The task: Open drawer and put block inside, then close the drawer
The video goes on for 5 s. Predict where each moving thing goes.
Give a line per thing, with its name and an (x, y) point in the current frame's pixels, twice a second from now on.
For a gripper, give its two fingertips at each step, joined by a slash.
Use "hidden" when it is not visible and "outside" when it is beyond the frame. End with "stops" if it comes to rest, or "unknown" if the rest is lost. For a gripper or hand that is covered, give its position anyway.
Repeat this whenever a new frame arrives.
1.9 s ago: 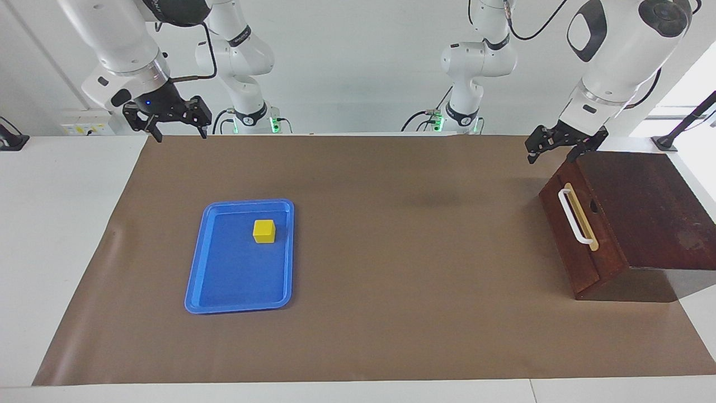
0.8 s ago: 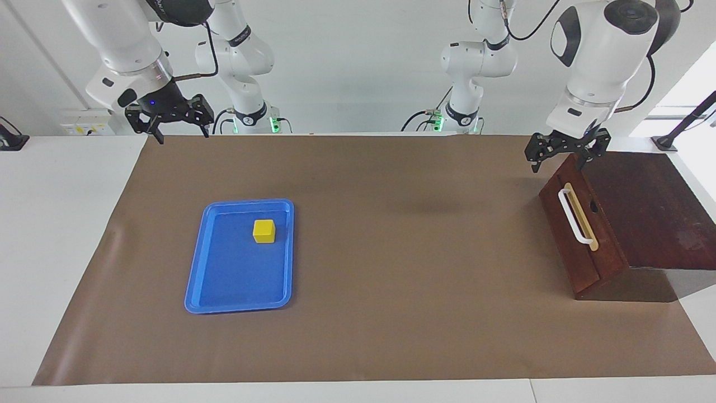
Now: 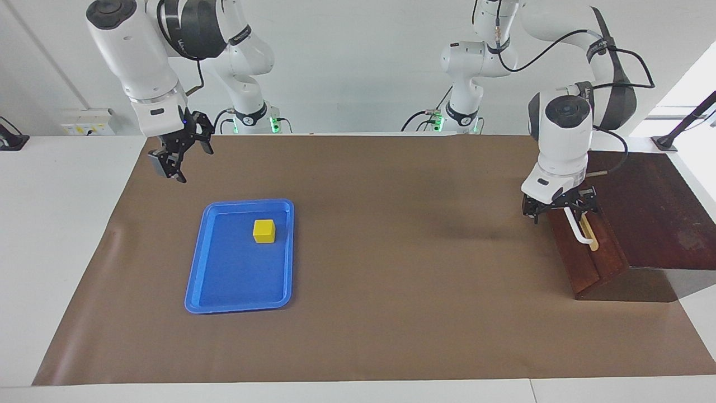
wooden drawer with white handle: (584, 223) (582, 222) (580, 222) (568, 220) (560, 219) stops
robot's left gripper: (538, 221)/(577, 218) (544, 229)/(580, 222) (539, 233)/(573, 225) (494, 236)/(526, 227) (478, 235)/(510, 226) (481, 223)/(512, 212) (484, 201)/(507, 182) (467, 203)/(472, 175) (453, 205)/(447, 176) (439, 206)/(432, 178) (434, 207)/(428, 179)
robot's right gripper: (183, 180)/(208, 154) (213, 197)/(225, 168) (233, 227)/(238, 199) (251, 232)/(254, 205) (256, 234)/(257, 208) (254, 237)/(254, 211) (254, 239)/(255, 214) (255, 239)/(256, 214) (255, 240)/(256, 215) (260, 240)/(260, 214) (261, 237)/(262, 222)

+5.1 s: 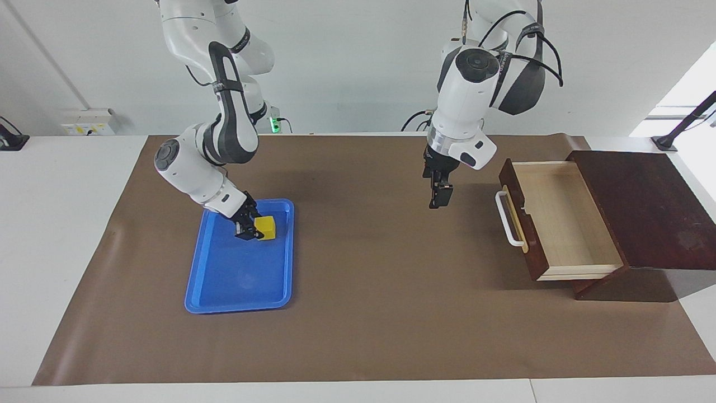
yellow block: (264, 227) (267, 223) (306, 209) (351, 191) (366, 186) (367, 186) (366, 187) (365, 187) (379, 189) (456, 194) (525, 200)
robot's left gripper: (434, 207)/(428, 179) (435, 207)/(427, 179) (436, 208)/(427, 180) (417, 211)/(409, 183) (398, 206)/(390, 179) (383, 203)/(378, 177) (377, 200)/(373, 179) (377, 198)/(374, 183) (380, 198)/(378, 182) (478, 204)/(470, 187) (575, 205)/(564, 187)
robot's right gripper: (261, 237)/(262, 222) (264, 234)/(264, 218) (302, 219)/(303, 202) (346, 201)/(347, 184) (362, 194)/(362, 178) (362, 194)/(362, 178) (361, 195)/(361, 179) (362, 196)/(362, 180) (360, 200)/(362, 172) (345, 206)/(351, 177) (275, 222)/(298, 193)

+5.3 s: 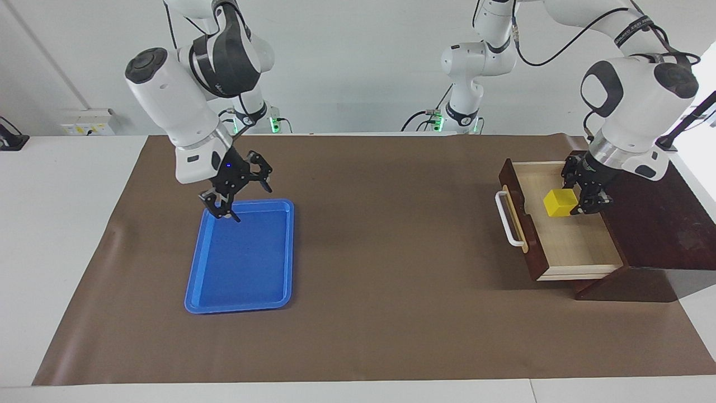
yellow block: (560, 203) (560, 204) (559, 205) (558, 206) (560, 206) (573, 207) (588, 208) hidden hidden hidden hidden
wooden drawer with white handle: (559, 219) (559, 219) (559, 219) (559, 219) (560, 220) (569, 221) (581, 222) stops
robot's left gripper: (575, 212)/(565, 196) (569, 216)/(559, 199) (578, 215)/(564, 192) (538, 213)/(527, 183) (517, 229)/(507, 200) (539, 228)/(528, 199) (589, 227)/(575, 199) (594, 226)/(583, 198) (593, 186)/(604, 161) (551, 143)/(583, 134) (540, 144)/(576, 139)
robot's right gripper: (239, 219)/(268, 192) (191, 185)/(228, 171) (160, 150)/(201, 145) (152, 139)/(193, 138) stops

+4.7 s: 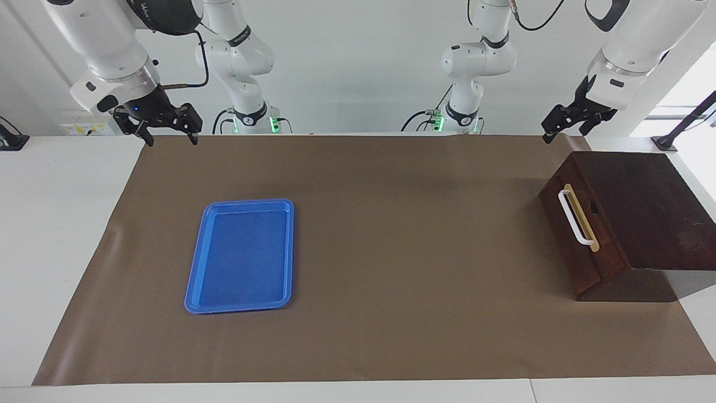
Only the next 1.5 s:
robot's left gripper: (549, 140)/(583, 132) (541, 145)/(577, 141) (543, 147)/(580, 143) (532, 157)/(568, 154)

